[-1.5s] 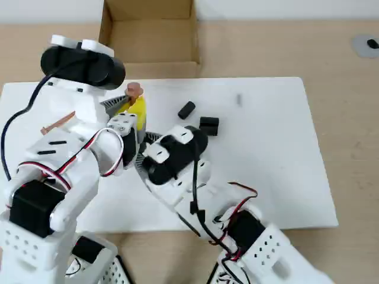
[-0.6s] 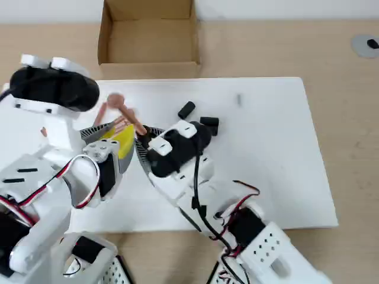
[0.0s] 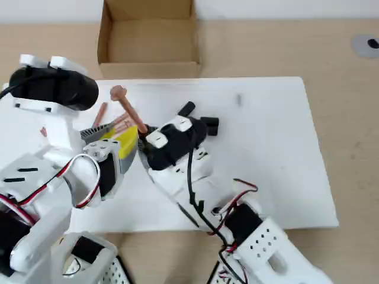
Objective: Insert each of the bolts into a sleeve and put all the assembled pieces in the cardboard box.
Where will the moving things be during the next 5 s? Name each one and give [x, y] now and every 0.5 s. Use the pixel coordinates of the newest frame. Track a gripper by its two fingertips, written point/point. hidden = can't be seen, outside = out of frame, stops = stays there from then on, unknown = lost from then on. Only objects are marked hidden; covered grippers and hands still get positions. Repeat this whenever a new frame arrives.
copper bolt: [130, 110] [165, 120] [201, 129] [222, 135] stops
copper bolt: [59, 123] [59, 123] [59, 123] [59, 123] hidden hidden [59, 123] [59, 123] [58, 119] [55, 113] [53, 106]
black sleeve: [147, 134] [148, 128] [150, 123] [154, 120] [163, 121] [168, 121] [268, 88] stops
black sleeve: [209, 122] [210, 118] [211, 114] [213, 109] [214, 103] [216, 99] stops
black sleeve: [208, 131] hidden hidden hidden hidden [208, 108] stops
left gripper: [115, 124]/[136, 126] [115, 124]/[136, 126] [115, 124]/[136, 126] [108, 122]/[129, 123] [93, 117]/[111, 116] [94, 112]/[111, 111] [129, 112]/[143, 114] [88, 113]/[96, 123] [49, 110]/[52, 124] [46, 106]/[49, 119] [43, 103]/[46, 113]
right gripper: [140, 137]/[152, 127] [141, 131]/[154, 122] [142, 126]/[156, 116] [146, 123]/[160, 114] [156, 124]/[169, 115] [179, 117]/[192, 111] [235, 98]/[249, 96] [262, 90]/[277, 89] stops

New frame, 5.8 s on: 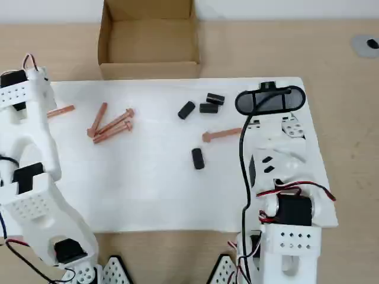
copper bolt: [56, 113] [54, 112] [54, 112] [53, 106] [56, 88] hidden hidden hidden hidden hidden [68, 78]
copper bolt: [98, 120] [98, 120] [98, 120] [98, 120] [98, 120] [98, 120] [98, 120] [98, 120] [98, 120] [91, 122] [78, 124]
copper bolt: [115, 122] [115, 122] [115, 122] [115, 122] [115, 122] [115, 122] [115, 122] [115, 122] [119, 126] [122, 129] [122, 129]
left gripper: [39, 109]/[43, 121] [35, 109]/[41, 122] [35, 108]/[44, 125] [35, 103]/[47, 123] [27, 88]/[35, 102] [32, 84]/[41, 96] [69, 101]/[90, 95] [84, 115]/[104, 106] [90, 122]/[103, 118] [84, 122]/[91, 124] [69, 121]/[73, 128]

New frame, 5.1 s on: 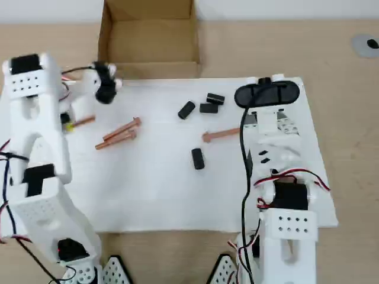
copper bolt: [76, 124] [79, 136] [78, 125] [78, 125] [78, 125] [78, 125] [78, 125] [78, 125] [67, 103] [56, 82] [51, 74]
copper bolt: [122, 129] [122, 129] [122, 129] [122, 129] [122, 129] [122, 129] [122, 129] [122, 129] [122, 143] [122, 156] [122, 164]
copper bolt: [116, 140] [116, 140] [116, 140] [116, 140] [116, 140] [116, 140] [116, 140] [116, 140] [114, 151] [112, 163] [111, 170]
black sleeve: [265, 85] [265, 85] [265, 85] [264, 86] [263, 87] [263, 87] [263, 87] [263, 87] [268, 85] [273, 83] [254, 91]
left gripper: [66, 121]/[69, 128] [67, 128]/[71, 136] [63, 115]/[73, 114] [67, 115]/[74, 123] [70, 115]/[76, 133] [69, 117]/[74, 135] [67, 118]/[70, 135] [64, 120]/[67, 135] [53, 97]/[58, 105] [41, 75]/[48, 74] [35, 67]/[44, 61]
right gripper: [258, 88]/[272, 86] [258, 88]/[272, 86] [258, 88]/[272, 86] [257, 89]/[272, 87] [256, 90]/[271, 89] [256, 90]/[271, 89] [256, 90]/[271, 89] [256, 90]/[271, 89] [261, 88]/[276, 87] [266, 86]/[281, 86] [247, 94]/[261, 92]

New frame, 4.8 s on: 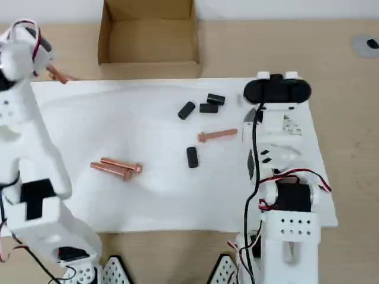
copper bolt: [50, 69] [52, 82] [55, 96] [101, 78] [120, 89] [116, 102] [117, 111] [120, 114] [120, 114] [130, 123] [131, 128]
black sleeve: [276, 82] [220, 104] [165, 126] [148, 127] [142, 136] [142, 139] [142, 139] [142, 139] [142, 142] stops
left gripper: [34, 62]/[43, 56] [35, 76]/[46, 70] [37, 91]/[50, 84] [86, 75]/[99, 67] [107, 81]/[122, 78] [103, 93]/[117, 89] [103, 104]/[117, 99] [105, 108]/[120, 103] [105, 108]/[121, 103] [114, 115]/[131, 110] [115, 119]/[131, 115]
right gripper: [269, 85]/[284, 85] [214, 108]/[228, 104] [159, 132]/[172, 123] [141, 131]/[154, 120] [136, 141]/[148, 130] [135, 144]/[147, 133] [135, 144]/[147, 133] [135, 144]/[147, 133] [136, 146]/[148, 136] stops

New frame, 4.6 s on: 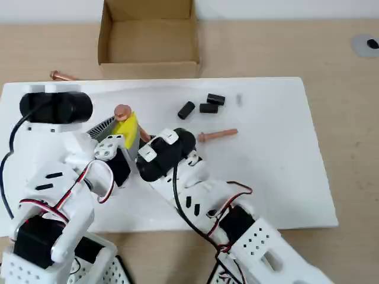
copper bolt: [133, 125] [130, 128] [129, 125] [129, 124] [130, 125] [136, 128] [139, 126] [148, 124] [156, 122] [161, 105] [163, 77]
black sleeve: [144, 144] [144, 144] [144, 144] [143, 145] [147, 140] [148, 140] [150, 138] [157, 135] [163, 132] hidden hidden
left gripper: [117, 117]/[133, 112] [115, 120]/[130, 116] [114, 117]/[130, 114] [114, 115]/[129, 112] [114, 121]/[129, 117] [121, 123]/[137, 121] [120, 123]/[137, 121] [107, 134]/[128, 131] [94, 145]/[120, 141] [85, 149]/[113, 144] [81, 147]/[107, 142]
right gripper: [137, 148]/[150, 137] [137, 148]/[150, 137] [137, 148]/[150, 137] [136, 150]/[149, 139] [140, 144]/[153, 134] [142, 144]/[154, 134] [143, 142]/[155, 132] [145, 134]/[160, 126] [148, 126]/[164, 120] [152, 107]/[168, 102] [157, 81]/[171, 77]

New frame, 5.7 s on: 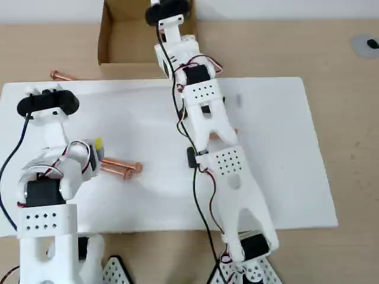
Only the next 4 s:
copper bolt: [166, 38] hidden hidden hidden [176, 50] stops
left gripper: [74, 145]/[99, 140] [71, 145]/[98, 136] [72, 158]/[99, 152] [82, 160]/[110, 157] [100, 153]/[128, 153] [113, 152]/[129, 157] [115, 156]/[117, 172] [115, 157]/[113, 170] [121, 159]/[120, 171]
right gripper: [164, 46]/[175, 43] [166, 44]/[184, 39] [174, 36]/[194, 30] [204, 28]/[230, 21] [235, 44]/[264, 38] [240, 78]/[266, 74] [231, 104]/[256, 99] [226, 115]/[250, 109] [253, 110]/[276, 108]

